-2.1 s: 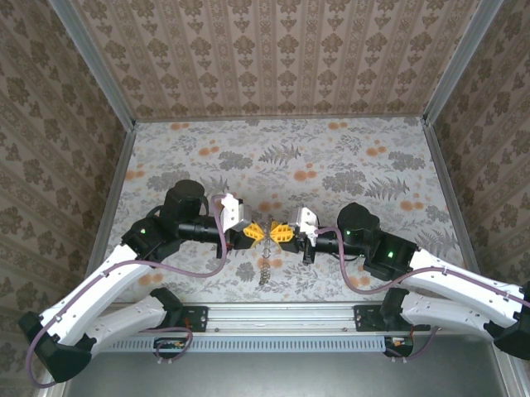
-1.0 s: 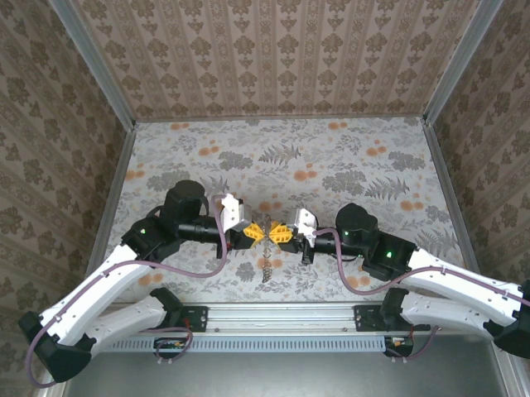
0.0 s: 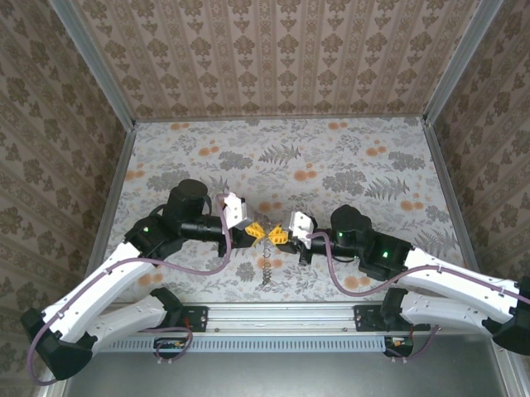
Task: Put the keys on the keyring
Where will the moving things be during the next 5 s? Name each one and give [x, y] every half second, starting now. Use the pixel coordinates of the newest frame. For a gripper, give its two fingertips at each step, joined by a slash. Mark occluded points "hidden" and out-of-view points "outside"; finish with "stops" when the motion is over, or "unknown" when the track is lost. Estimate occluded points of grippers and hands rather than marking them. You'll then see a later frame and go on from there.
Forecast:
first key with yellow tag: [275, 230] [272, 233] [268, 236] [268, 240] [270, 245] [270, 246] [272, 246] [271, 245] [270, 245] [271, 244] [275, 242]
robot's left gripper: [263, 235]/[263, 235] [262, 232]/[262, 232] [261, 231]/[261, 231] [261, 225]/[261, 226] [263, 228]/[263, 229] [268, 232]/[268, 232] [268, 232]/[268, 232] [267, 233]/[267, 233] [267, 233]/[267, 233] [266, 234]/[266, 235] [262, 222]/[264, 233]
robot's right gripper: [269, 238]/[269, 237] [267, 239]/[267, 238] [267, 239]/[267, 238] [264, 248]/[267, 236] [281, 232]/[284, 223] [274, 246]/[275, 239] [277, 238]/[278, 233] [273, 238]/[274, 232] [271, 238]/[273, 233] [272, 236]/[272, 235] [277, 231]/[278, 230]

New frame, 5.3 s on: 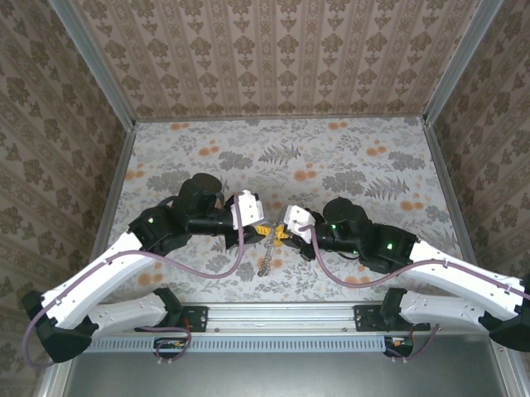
first key with yellow tag: [277, 241] [277, 240] [274, 241] [268, 231] [264, 225] [263, 228] [262, 235] stops
second key with yellow tag: hidden hidden hidden hidden [277, 228] [277, 229] [275, 232] [274, 233] [274, 234] [274, 237] [275, 240]
robot's left gripper: [267, 219]/[269, 230] [270, 225]/[271, 234] [272, 231]/[272, 232] [268, 233]/[268, 234] [268, 231]/[268, 231] [269, 229]/[269, 229] [269, 228]/[269, 228] [269, 227]/[269, 227] [269, 227]/[269, 227] [269, 230]/[269, 230] [268, 233]/[268, 233]

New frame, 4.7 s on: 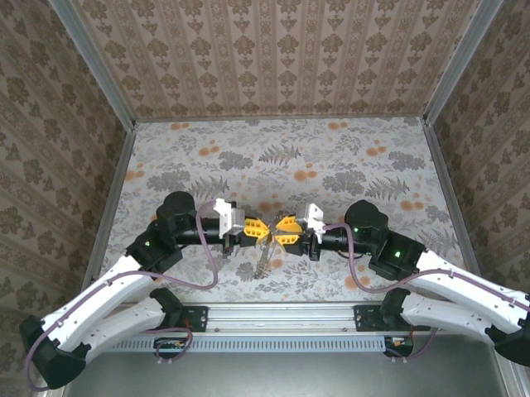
robot's left gripper: [268, 232]/[268, 232] [268, 232]/[268, 233] [270, 228]/[270, 232] [267, 221]/[268, 233] [270, 224]/[271, 235] [272, 231]/[272, 234] [270, 236]/[270, 237] [273, 234]/[273, 235] [273, 231]/[273, 232] [273, 217]/[275, 227] [274, 221]/[275, 233]
robot's right gripper: [275, 237]/[277, 227] [272, 236]/[273, 230] [275, 234]/[276, 233] [279, 233]/[279, 232] [277, 236]/[278, 235] [277, 236]/[277, 236] [275, 238]/[276, 232] [274, 239]/[275, 232] [277, 233]/[277, 232] [279, 226]/[279, 225] [278, 228]/[278, 227]

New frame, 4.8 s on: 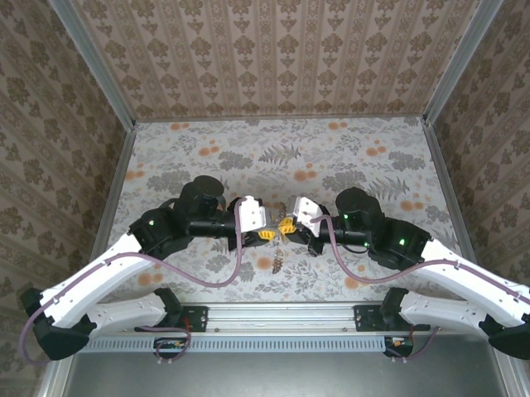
metal key holder with rings: [278, 239] [275, 240] [272, 241] [268, 241] [265, 239] [266, 239] [271, 244] [275, 246] [275, 242] stops
robot's left gripper: [273, 221]/[274, 234] [273, 230]/[273, 230] [268, 230]/[268, 231] [273, 231]/[273, 232] [273, 227]/[273, 227] stops
robot's right gripper: [280, 227]/[280, 226] [277, 231]/[278, 230] [279, 238]/[281, 228] [282, 236]/[282, 230] [279, 234]/[280, 232] [275, 233]/[276, 224] [286, 230]/[290, 218] [275, 232]/[276, 224] [276, 226]/[276, 225] [279, 231]/[279, 230] [279, 232]/[280, 231]

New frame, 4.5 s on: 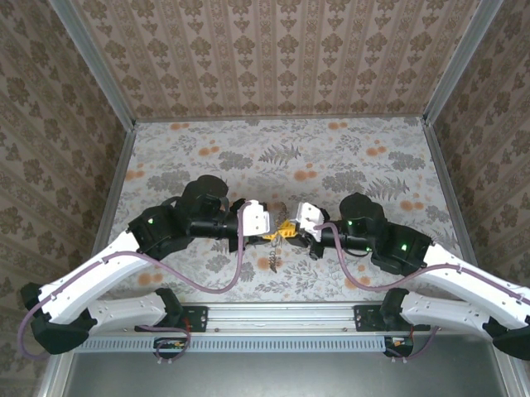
metal key holder with rings: [276, 237] [275, 239] [275, 240] [272, 242] [277, 239] [267, 237] [269, 237] [268, 245] [268, 244] [260, 239] [255, 256]
first key with yellow tag: [273, 237] [272, 238] [271, 239] [271, 240] [272, 238] [262, 231] [261, 233] stops
second key with yellow tag: [280, 238] [280, 238] [279, 238] [279, 238] [282, 236] [273, 232] [272, 234] [270, 236] [276, 240] [275, 237] [269, 238]
robot's left gripper: [275, 226]/[276, 233] [272, 225]/[272, 232] [270, 227]/[271, 234] [273, 227]/[273, 234] [276, 231]/[276, 231] [269, 224]/[269, 225] [268, 225]/[268, 226] [267, 230]/[267, 230] stops
robot's right gripper: [279, 231]/[279, 230] [279, 232]/[280, 231] [276, 233]/[276, 232] [276, 233]/[276, 233] [279, 233]/[279, 232] [279, 238]/[280, 232] [283, 243]/[286, 229] [276, 243]/[278, 229] [274, 240]/[275, 229] [271, 232]/[271, 231] [264, 230]/[266, 223]

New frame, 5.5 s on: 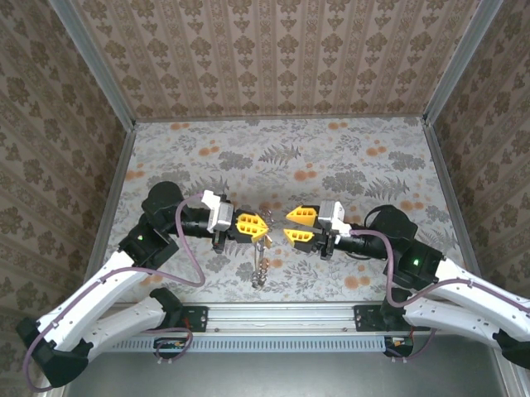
metal key holder with rings: [261, 251] [263, 247] [263, 247] [265, 242] [269, 234] [268, 241] [266, 243] [264, 239] [261, 242] [261, 249] [263, 242]
first key with yellow tag: [258, 237] [260, 235] [259, 235] [258, 233] [257, 230] [262, 219] [263, 219] [264, 221] [260, 228] [259, 232] [259, 232]
second key with yellow tag: [267, 240] [269, 239] [269, 240] [271, 237] [276, 232] stops
robot's left gripper: [267, 230]/[267, 230] [267, 227]/[267, 227] [267, 227]/[267, 227] [268, 227]/[268, 227] [264, 220]/[264, 224] [262, 222]/[264, 232] [262, 220]/[263, 230] [266, 221]/[266, 228] stops
robot's right gripper: [284, 230]/[287, 216] [275, 234]/[277, 223] [270, 235]/[271, 227] [269, 231]/[270, 224] [271, 223]/[271, 222] [270, 222]/[270, 222] [271, 226]/[272, 225] [270, 226]/[271, 225] [269, 229]/[271, 220] [267, 231]/[268, 222] [267, 233]/[268, 226]

